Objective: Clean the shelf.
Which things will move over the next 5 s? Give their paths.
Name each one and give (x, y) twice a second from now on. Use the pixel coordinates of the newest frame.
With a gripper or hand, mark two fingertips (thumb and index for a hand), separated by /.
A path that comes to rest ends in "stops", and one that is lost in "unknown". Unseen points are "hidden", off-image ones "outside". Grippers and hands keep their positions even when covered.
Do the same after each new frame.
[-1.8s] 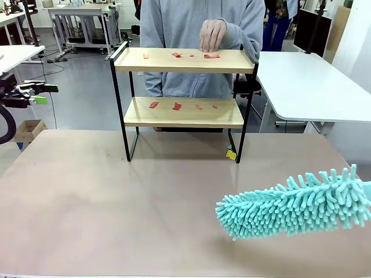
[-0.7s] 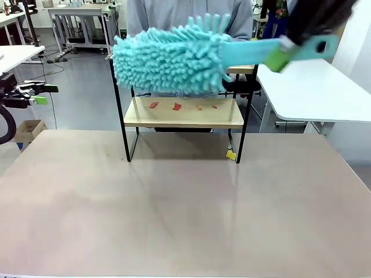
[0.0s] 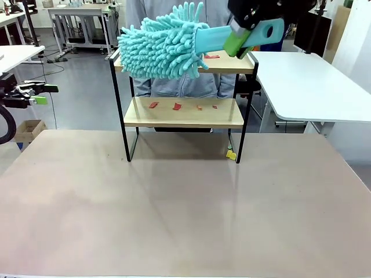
turquoise microfiber duster: (190, 43) (146, 16) (137, 14) (139, 29) (135, 36) (122, 46) (125, 52) (155, 52) (181, 53) (194, 53) (210, 53)
robot's right gripper: (235, 54)/(229, 52) (177, 20)/(169, 18) (146, 17)/(139, 15) (135, 44)/(129, 43) (132, 49)/(126, 48) (118, 59)/(112, 58) (122, 69)/(116, 68) (155, 72)/(150, 71) (196, 80)/(190, 78) (190, 79)/(185, 78) (212, 77)/(207, 76)

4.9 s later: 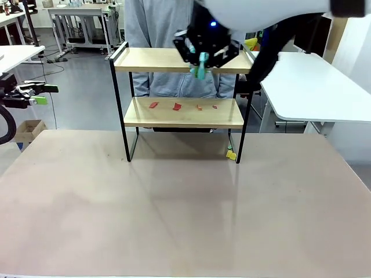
turquoise microfiber duster: (203, 53) (235, 53) (248, 54) (241, 48) (220, 33) (200, 17) (165, 94) (210, 156) (229, 171) (246, 182) (264, 192)
long red paper scrap: hidden (266, 96) (262, 125) (257, 154) stops
robot's right gripper: (201, 77)/(195, 75) (237, 84)/(232, 83) (266, 82)/(261, 81) (263, 78)/(258, 77) (270, 35)/(264, 34) (231, 47)/(226, 46) (230, 106)/(227, 107) (277, 151)/(277, 154) (299, 165)/(299, 169) (315, 172)/(315, 176) (363, 202)/(365, 206)

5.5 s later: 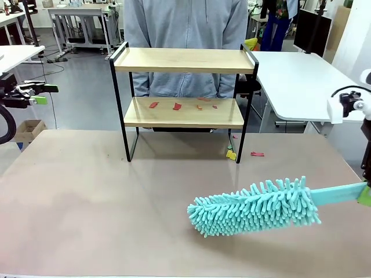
turquoise microfiber duster: (281, 203) (281, 203) (281, 203) (281, 203) (281, 203) (281, 203) (254, 179) (213, 148) (198, 136) (171, 118) (156, 110)
human hand on the right: outside outside (178, 82)/(180, 87) (161, 94)/(161, 99) (161, 94)/(161, 99) (161, 94)/(161, 99) (162, 94)/(161, 99) (193, 91)/(195, 97) outside outside outside
robot's right gripper: (361, 200)/(363, 204) (361, 200)/(363, 204) (361, 200)/(363, 204) (361, 200)/(363, 204) (361, 200)/(363, 204) (361, 200)/(363, 204) (335, 187)/(336, 191) (258, 155)/(255, 157) (258, 155)/(255, 157) (208, 138)/(204, 139) (181, 135)/(176, 135)

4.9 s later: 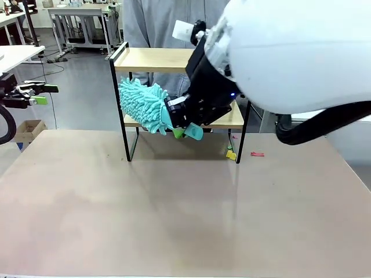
turquoise microfiber duster: (156, 110) (155, 111) (150, 110) (155, 100) (153, 96) (150, 97) (146, 100) (143, 104) (142, 105) (148, 107) (170, 107)
robot's right gripper: (182, 134)/(176, 135) (180, 135)/(175, 135) (170, 136)/(165, 136) (164, 121)/(159, 120) (150, 115)/(145, 115) (149, 118)/(144, 117) (140, 122)/(135, 121) (132, 130)/(128, 129) (132, 132)/(127, 131) (135, 132)/(130, 132) (163, 134)/(159, 133)

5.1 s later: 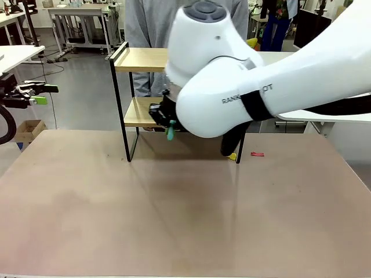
turquoise microfiber duster: (176, 107) (206, 105) (234, 107) (237, 102) (234, 94) (212, 96) (203, 119) (225, 150) (248, 169) (258, 175) (264, 179)
robot's right gripper: (170, 134)/(166, 133) (204, 135)/(200, 133) (236, 138)/(232, 136) (238, 130)/(234, 129) (232, 120)/(228, 118) (224, 121)/(220, 119) (235, 141)/(232, 140) (273, 162)/(270, 164) (318, 185)/(317, 187) (327, 187)/(327, 189) (327, 187)/(326, 189)

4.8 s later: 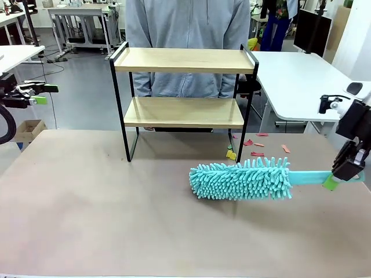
turquoise microfiber duster: (264, 179) (264, 179) (260, 171) (245, 152) (227, 140) (214, 135) stops
robot's left gripper: (48, 102)/(59, 90) (48, 102)/(59, 90) (48, 101)/(59, 89) (51, 105)/(63, 90) (60, 130)/(71, 111) (76, 141)/(86, 123) (79, 143)/(89, 125) (120, 150)/(127, 132) (132, 142)/(135, 125) (148, 144)/(150, 127) (173, 146)/(174, 138)
robot's right gripper: (327, 187)/(326, 189) (327, 187)/(326, 189) (326, 186)/(326, 188) (305, 162)/(305, 164) (284, 149)/(285, 152) (271, 143)/(272, 146) stops

